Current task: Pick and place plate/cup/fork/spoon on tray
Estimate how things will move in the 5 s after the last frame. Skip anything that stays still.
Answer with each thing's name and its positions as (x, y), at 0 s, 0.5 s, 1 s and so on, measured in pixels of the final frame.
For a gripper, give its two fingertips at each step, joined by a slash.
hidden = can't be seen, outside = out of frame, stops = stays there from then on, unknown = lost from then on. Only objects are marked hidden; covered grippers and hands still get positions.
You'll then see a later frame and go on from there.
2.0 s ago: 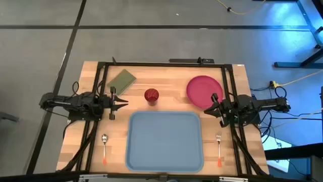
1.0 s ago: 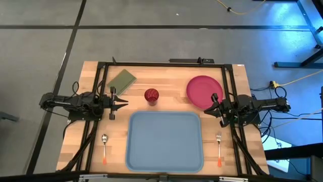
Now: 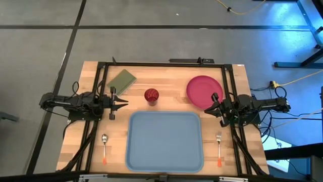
robot's left gripper: (128, 102)/(128, 104) (128, 102)/(128, 104) (123, 98)/(123, 100) (123, 97)/(123, 99) (122, 92)/(122, 94) stops
robot's right gripper: (205, 112)/(204, 111) (208, 107)/(208, 106) (213, 101)/(213, 100) (210, 74)/(211, 74) (196, 86)/(197, 85) (189, 105)/(189, 105) (187, 104)/(188, 103) (188, 104)/(189, 103) (188, 103)/(189, 103) (188, 103)/(189, 101) (188, 103)/(192, 100)

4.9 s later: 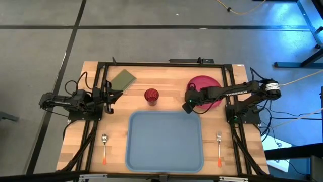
pink plate: (204, 92) (204, 92) (204, 90) (197, 92) (183, 108) (175, 125) (172, 131) (169, 136) (170, 138) stops
robot's right gripper: (188, 103)/(191, 99) (189, 105)/(192, 102) (189, 101)/(190, 100) (187, 98)/(187, 98) (178, 128)/(178, 128) (173, 148)/(173, 148) (167, 155)/(167, 155) (167, 157)/(167, 156) (167, 158)/(167, 155) (160, 138)/(161, 135) (155, 112)/(155, 108)

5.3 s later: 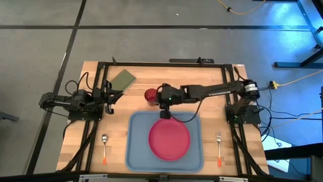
robot's left gripper: (122, 91)/(123, 93) (122, 91)/(122, 93) (128, 89)/(128, 90) (152, 95)/(152, 96) (155, 101)/(154, 103) (155, 102)/(155, 103) (153, 101)/(153, 103) (154, 98)/(154, 100) (151, 96)/(151, 98) stops
robot's right gripper: (155, 105)/(155, 102) (193, 95)/(194, 92) (200, 98)/(202, 95) (199, 99)/(201, 97) (199, 101)/(201, 98) stops

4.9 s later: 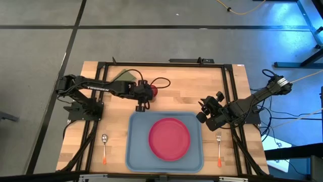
red translucent cup: (150, 93) (150, 88) (145, 104) (140, 120) stops
robot's left gripper: (150, 96)/(150, 98) (153, 95)/(153, 95) (144, 116)/(144, 116) (142, 128)/(142, 129) (142, 131)/(142, 131) (143, 130)/(143, 131) (143, 128)/(143, 131) (145, 129)/(145, 133) (134, 126)/(134, 130) (121, 129)/(123, 133) (106, 137)/(109, 140)
robot's right gripper: (199, 102)/(201, 100) (198, 102)/(201, 100) (198, 104)/(200, 101) (197, 104)/(199, 102) (197, 104)/(199, 102) (197, 104)/(199, 102) (197, 104)/(199, 102) (197, 104)/(199, 102) (197, 110)/(199, 108) (205, 124)/(208, 122) (216, 136)/(219, 136)

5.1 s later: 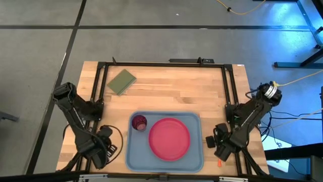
robot's left gripper: (104, 139)/(107, 141) (98, 143)/(102, 144) (103, 144)/(107, 146) (102, 148)/(106, 149) (103, 150)/(106, 151) (103, 156)/(106, 157) (107, 151)/(108, 151) (108, 148)/(108, 148) (108, 148)/(108, 148) (132, 147)/(132, 147) (142, 146)/(142, 146)
robot's right gripper: (217, 139)/(220, 139) (216, 146)/(218, 146) (217, 150)/(219, 149) stops

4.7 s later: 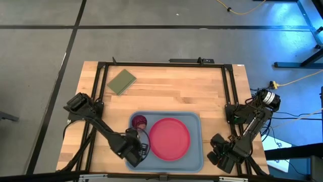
orange-handled fork: (219, 149) (219, 149) (219, 149) (219, 149) (219, 149) (219, 149) (219, 149) (219, 149) (216, 147) (209, 143) (198, 149)
robot's left gripper: (138, 145)/(138, 145) (141, 148)/(141, 148) (142, 148)/(142, 148) (141, 148)/(143, 148) (139, 149)/(141, 150) (126, 138)/(127, 140) (122, 135)/(123, 137) (118, 137)/(119, 139) (119, 136)/(120, 138) (121, 134)/(123, 136) (122, 135)/(123, 137)
robot's right gripper: (216, 150)/(218, 148) (216, 150)/(218, 148) (216, 151)/(218, 149) (216, 151)/(218, 149) (216, 153)/(218, 150) (219, 152)/(222, 151) (218, 149)/(220, 149) (216, 148)/(219, 147) (216, 147)/(216, 147) (210, 143)/(210, 143) (197, 146)/(197, 146)

